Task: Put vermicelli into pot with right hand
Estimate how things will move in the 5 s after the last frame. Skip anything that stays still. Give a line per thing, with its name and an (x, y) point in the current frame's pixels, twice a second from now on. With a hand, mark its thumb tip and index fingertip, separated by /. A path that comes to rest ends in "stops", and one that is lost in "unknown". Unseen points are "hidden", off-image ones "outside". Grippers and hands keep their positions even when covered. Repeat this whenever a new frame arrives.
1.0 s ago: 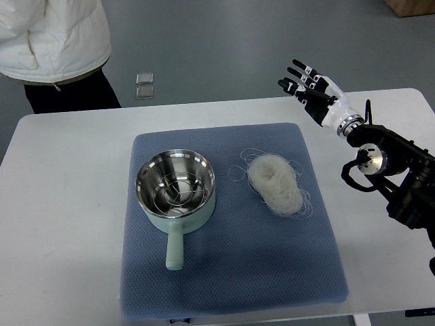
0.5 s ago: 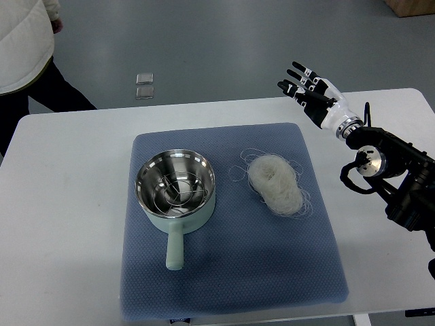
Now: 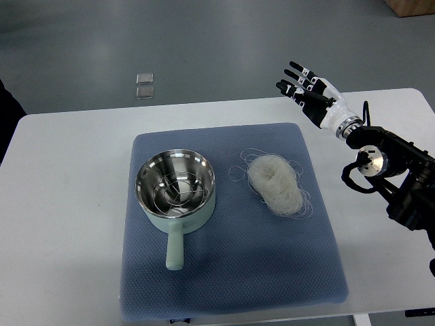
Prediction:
white vermicelli bundle: (275, 184) (275, 184) (275, 184) (275, 184) (275, 184) (275, 184) (275, 184) (276, 186) (279, 185) (271, 169) (236, 118)
right robot hand: (277, 84)/(290, 62) (275, 86)/(287, 64) (274, 89)/(287, 64) (271, 96)/(276, 58) (269, 144)/(236, 98) (290, 170)/(247, 138) (295, 191)/(249, 166) (293, 205)/(248, 182) (284, 196)/(255, 180) (266, 166)/(250, 157) (237, 110)/(216, 105)

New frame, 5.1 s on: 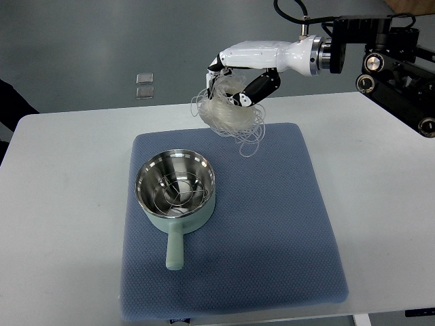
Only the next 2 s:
white vermicelli bundle: (230, 109) (193, 149) (182, 181) (185, 193) (184, 193)
right robot hand: (232, 99)/(209, 95) (195, 135)/(172, 135) (189, 157)/(149, 135) (207, 125)/(176, 79) (253, 83)/(256, 47)

